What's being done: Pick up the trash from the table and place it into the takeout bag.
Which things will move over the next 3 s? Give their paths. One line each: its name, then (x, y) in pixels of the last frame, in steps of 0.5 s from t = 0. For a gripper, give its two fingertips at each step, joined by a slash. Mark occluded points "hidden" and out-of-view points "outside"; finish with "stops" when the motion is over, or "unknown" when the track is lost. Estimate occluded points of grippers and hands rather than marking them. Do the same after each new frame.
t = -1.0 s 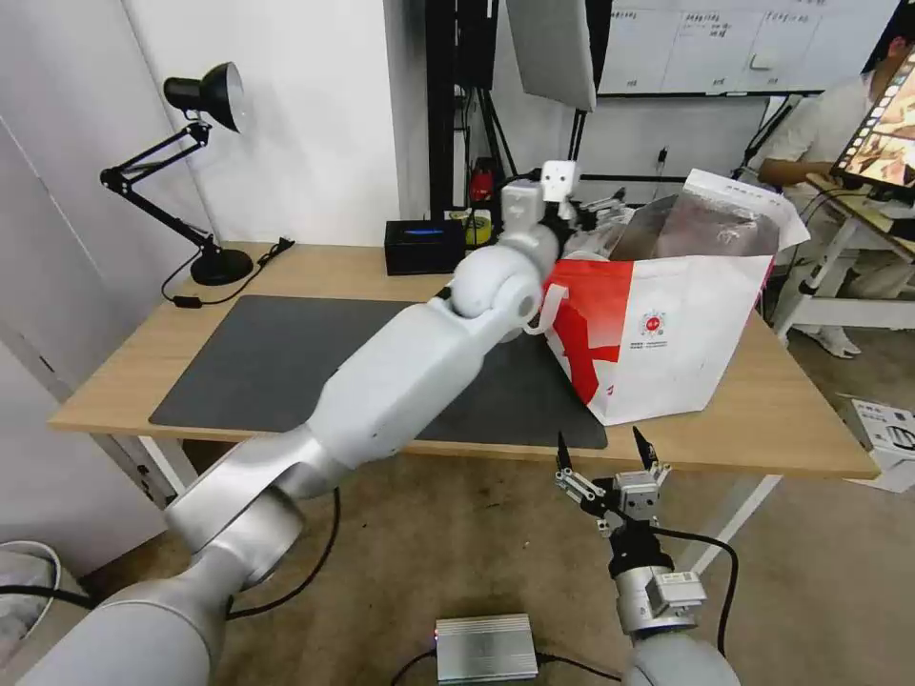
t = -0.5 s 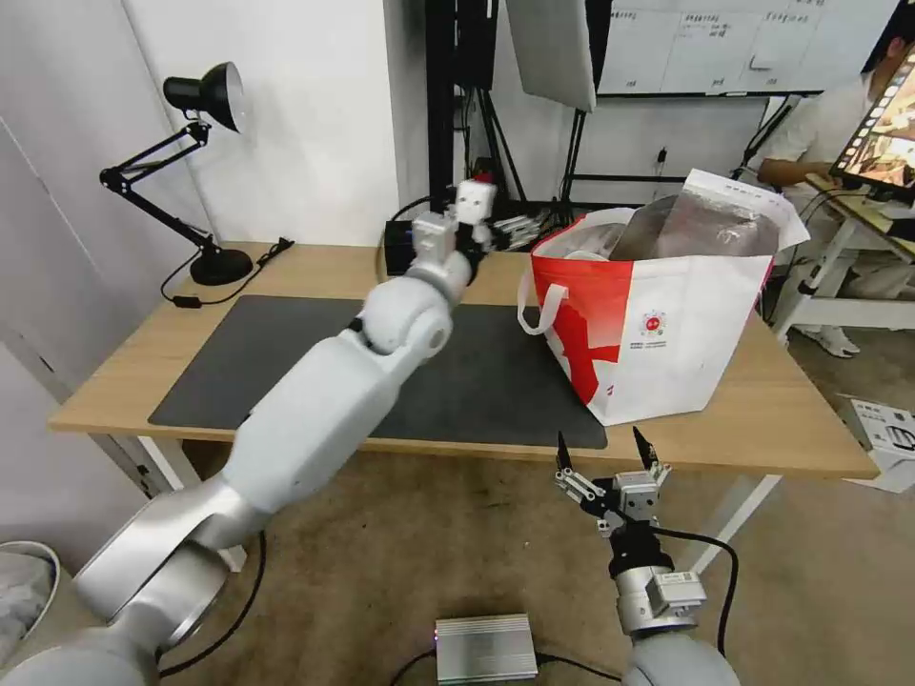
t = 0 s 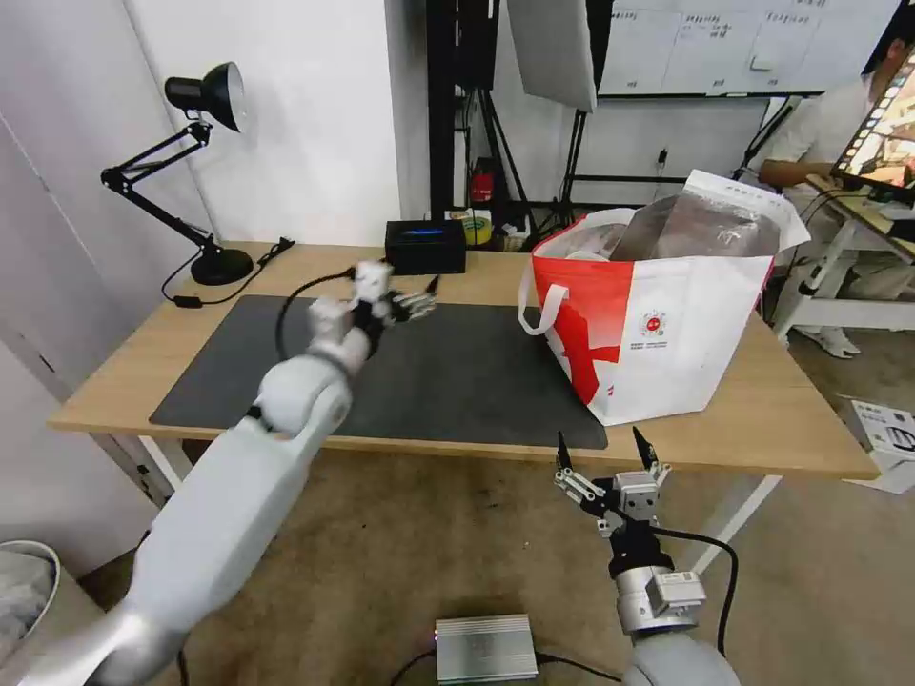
robot's left gripper: (387, 258)/(443, 275) (311, 307)/(371, 319) (276, 359)/(340, 371) (260, 385)/(328, 395) (255, 387)/(323, 395) (262, 391)/(328, 399) (263, 391)/(329, 399)

